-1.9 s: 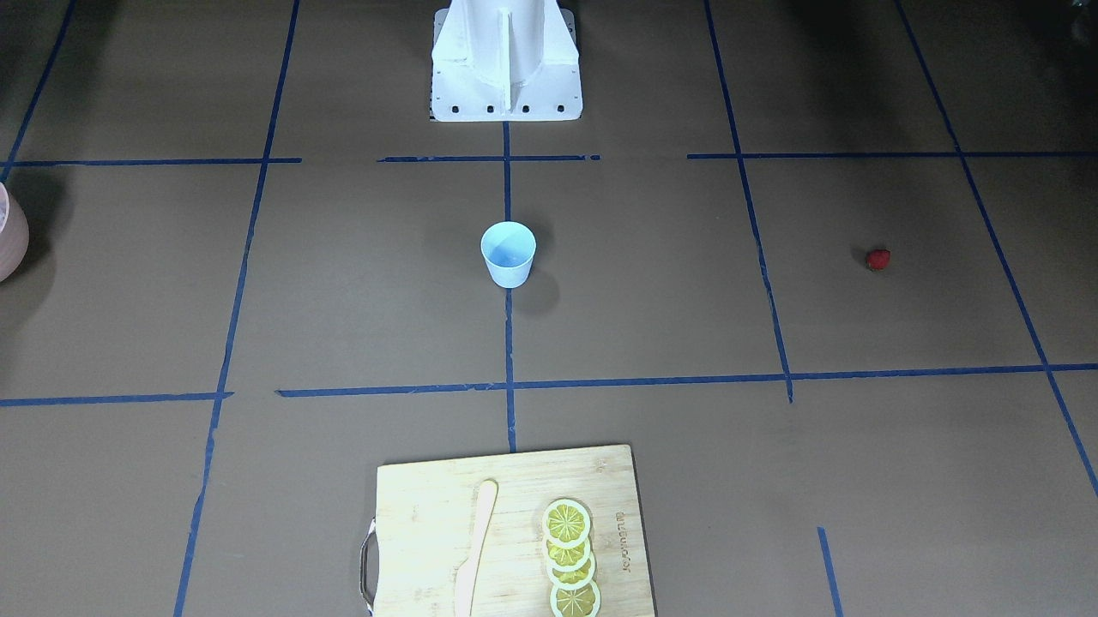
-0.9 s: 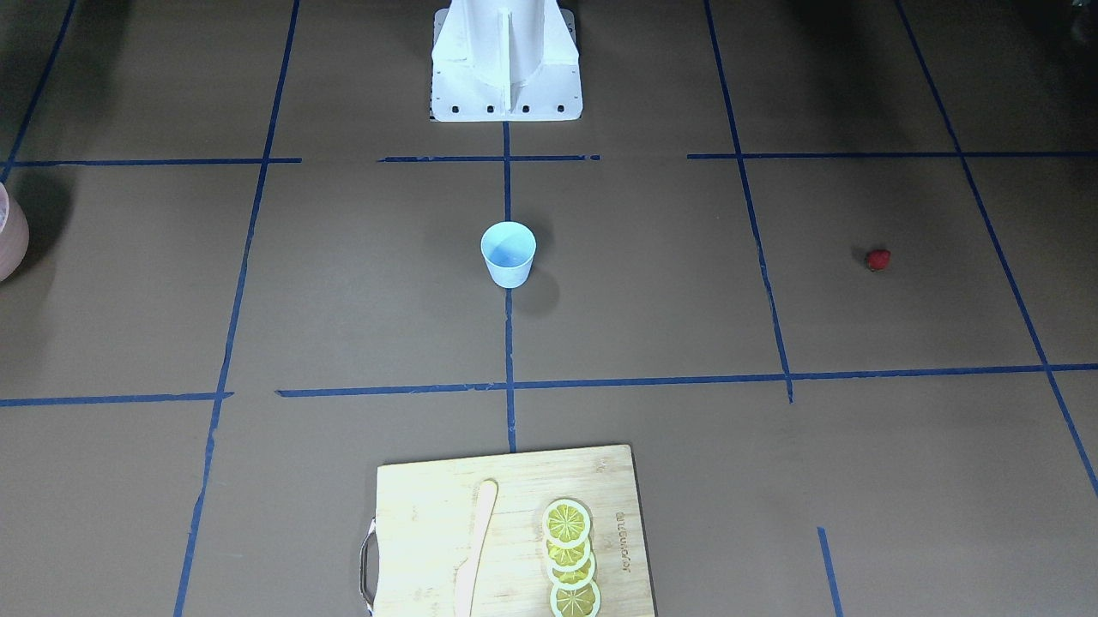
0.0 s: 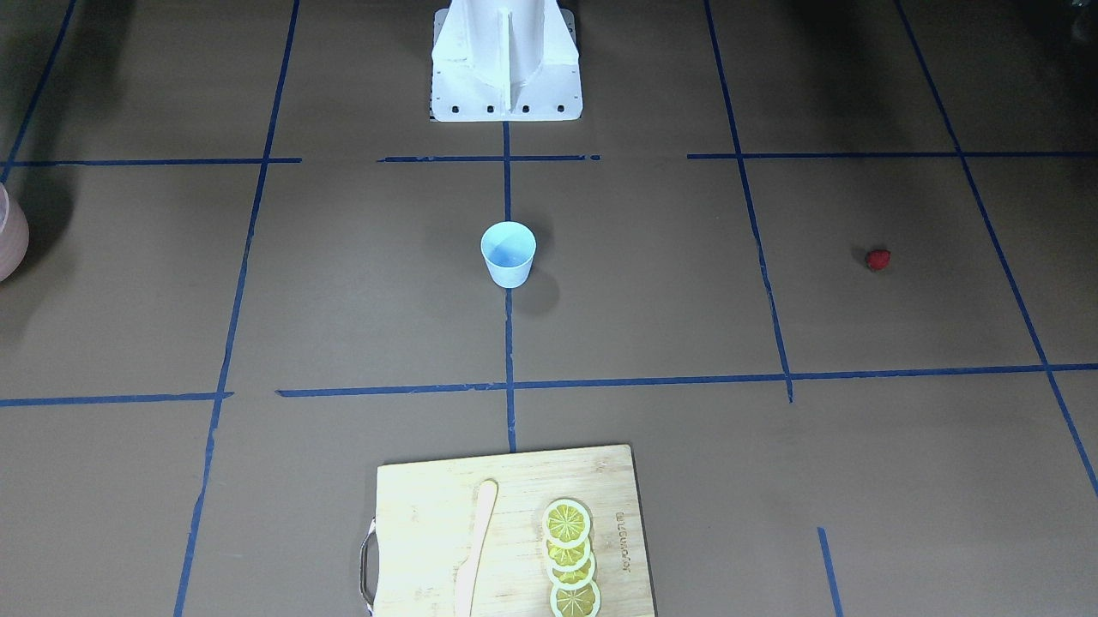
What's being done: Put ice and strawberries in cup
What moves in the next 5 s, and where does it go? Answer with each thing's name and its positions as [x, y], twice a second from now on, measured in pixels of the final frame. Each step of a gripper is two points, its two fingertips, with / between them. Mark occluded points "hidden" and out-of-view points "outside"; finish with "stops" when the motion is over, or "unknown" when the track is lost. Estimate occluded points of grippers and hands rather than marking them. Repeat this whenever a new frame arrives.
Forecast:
clear ice cube: hidden hidden hidden hidden hidden hidden hidden [322, 247] [411, 237] [500, 227] [510, 238]
robot's right gripper: outside outside outside outside outside outside [97, 261]/[78, 264] [359, 238]/[342, 240] [495, 209]/[479, 209] [521, 223]/[505, 222] [522, 228]/[501, 227]

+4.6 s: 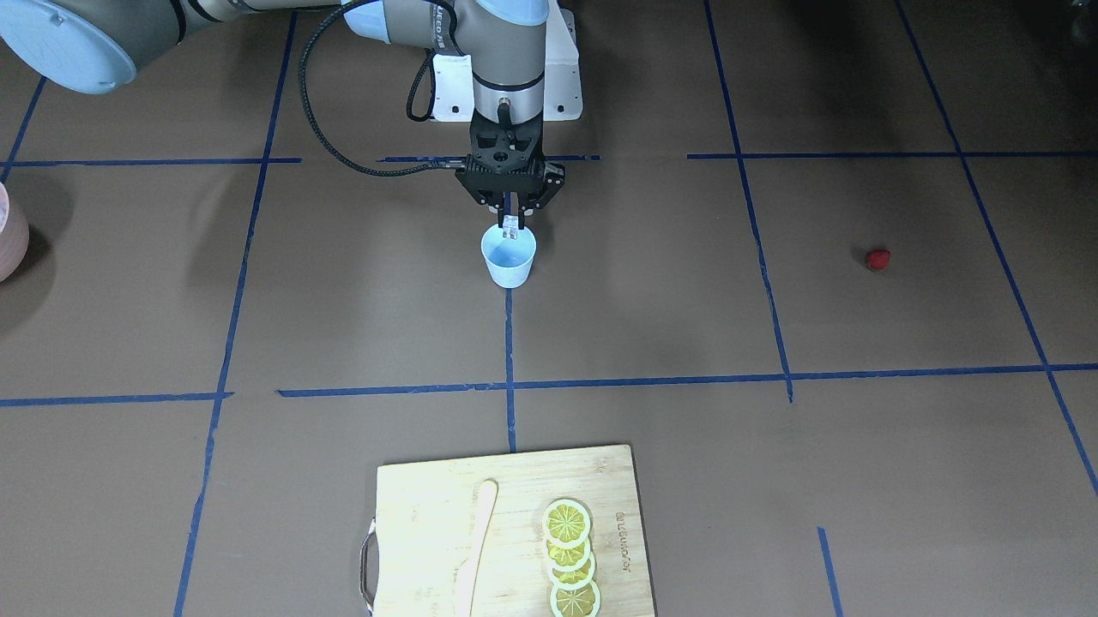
clear ice cube: [510, 226] [510, 239] [511, 252] [511, 266] stops
robot's right gripper: [520, 225]/[504, 224] [525, 227]/[498, 226] [539, 224]/[475, 221] [439, 249]/[368, 255] [227, 241]/[148, 262] [49, 201]/outside [5, 187]/outside outside outside outside outside

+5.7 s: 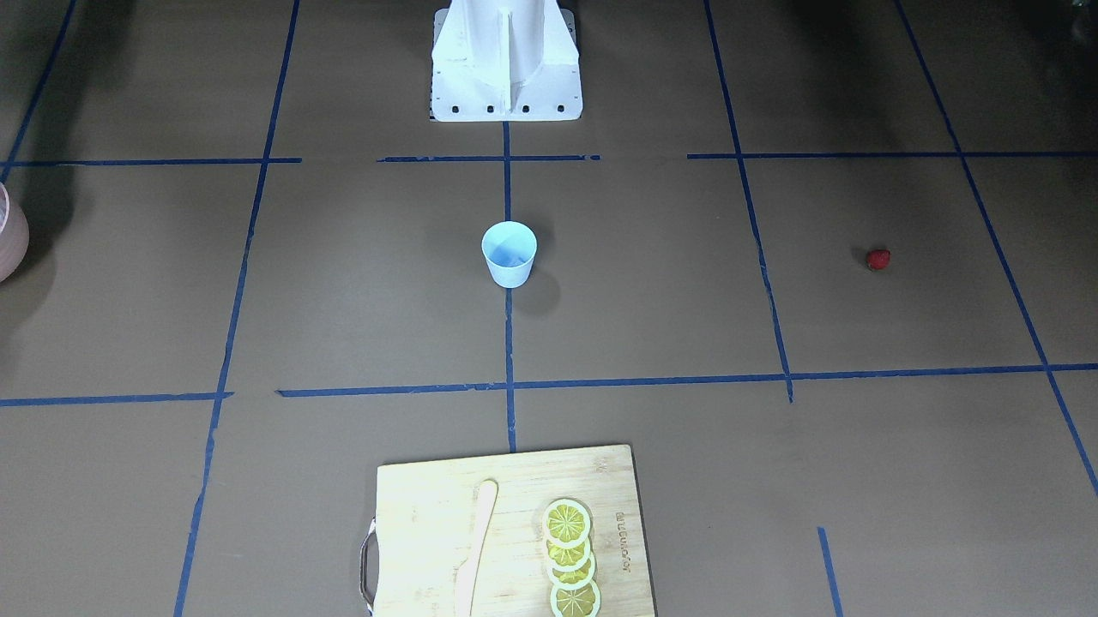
clear ice cube: hidden hidden hidden hidden hidden [379, 219] [470, 215] [488, 222] [504, 230] [505, 243] [506, 255]
robot's right gripper: outside outside outside outside [101, 241]/[82, 245] [363, 225]/[347, 226] [500, 211]/[484, 210] [509, 218]/[494, 217] [512, 233]/[497, 232] [523, 233]/[489, 231] [522, 233]/[457, 230]

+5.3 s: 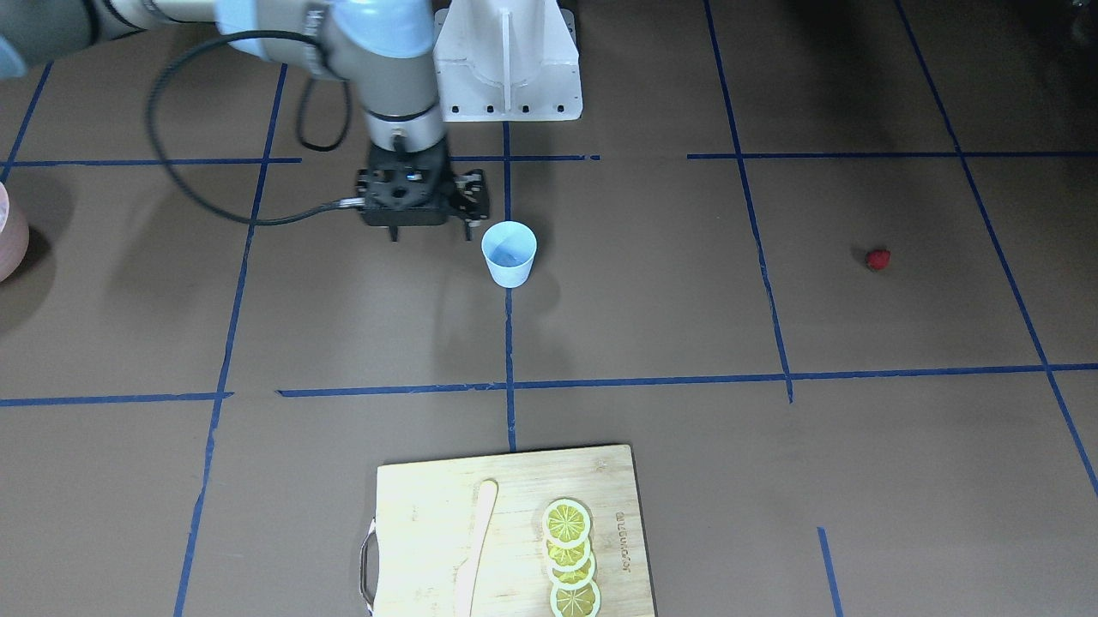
robot's right gripper: [468, 236]/[400, 238] [282, 235]/[207, 251] [67, 217]/outside outside outside outside outside outside outside outside outside

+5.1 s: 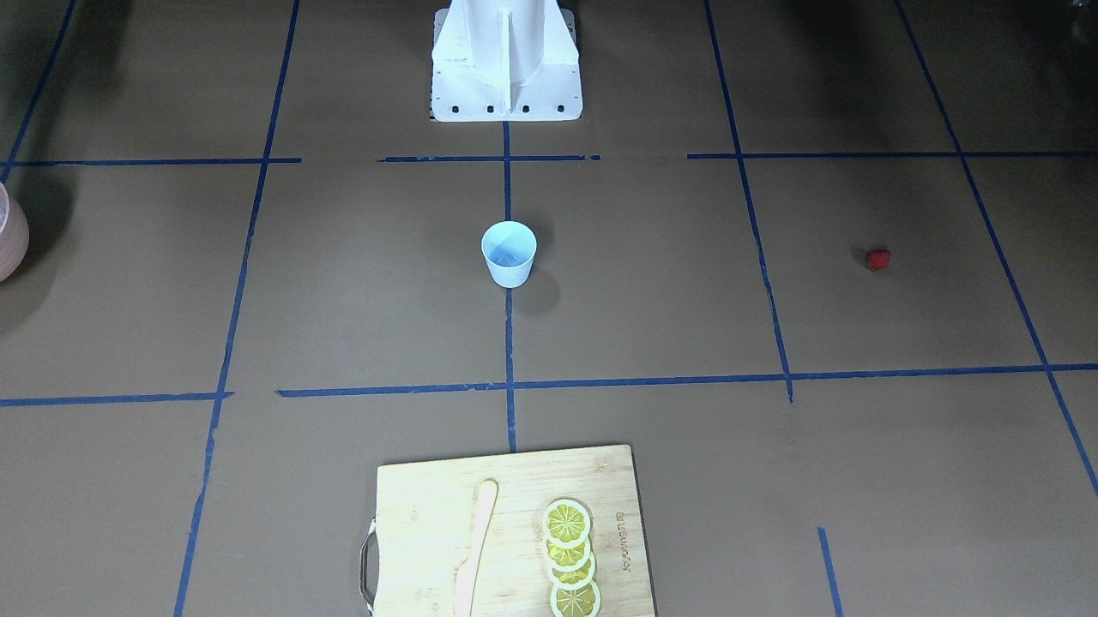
clear ice cube: hidden hidden [69, 245] [299, 244] [433, 238] [500, 227] [513, 242] [518, 257] stops
robot's right gripper: outside outside [63, 257]/[45, 261] [308, 255]/[292, 257] [478, 235]/[462, 234] [518, 229]/[502, 229] [526, 227]/[497, 226] [535, 232]/[471, 229] [446, 283]/[372, 283] [213, 312]/[126, 329] outside

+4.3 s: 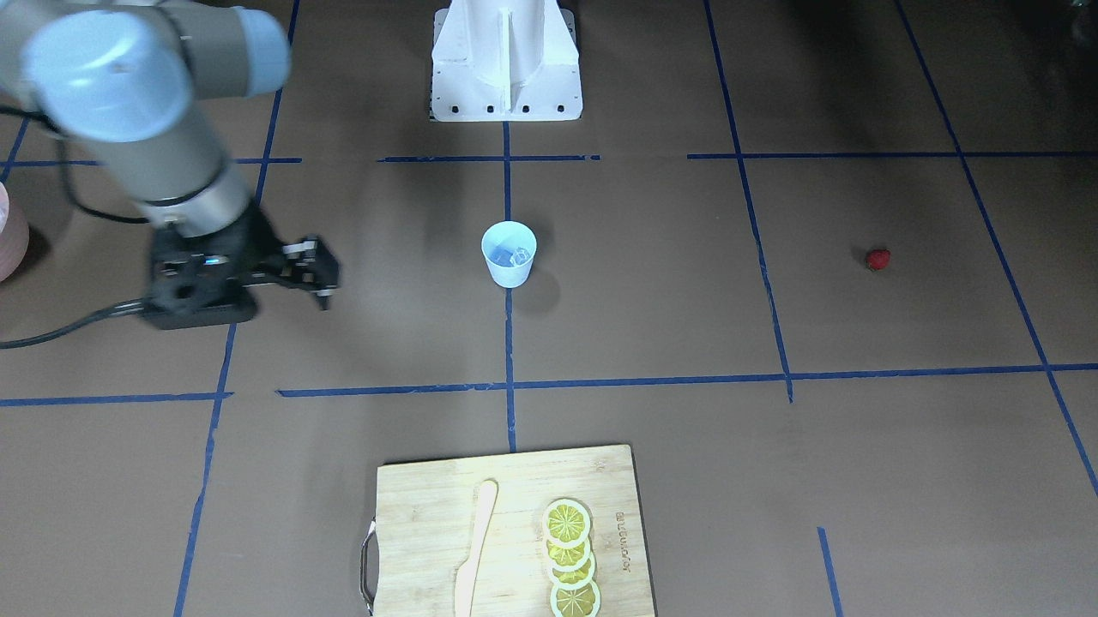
robot's left gripper: outside outside outside outside/[1066, 214] [1036, 244]/[972, 231] [957, 259]/[899, 253] [919, 263]/[864, 258] [902, 260]/[849, 255] [900, 260]/[847, 255] [898, 262]/[848, 257] [882, 263]/[860, 261]
robot's right gripper: [331, 305]/[250, 314] [57, 301]/outside outside outside stops

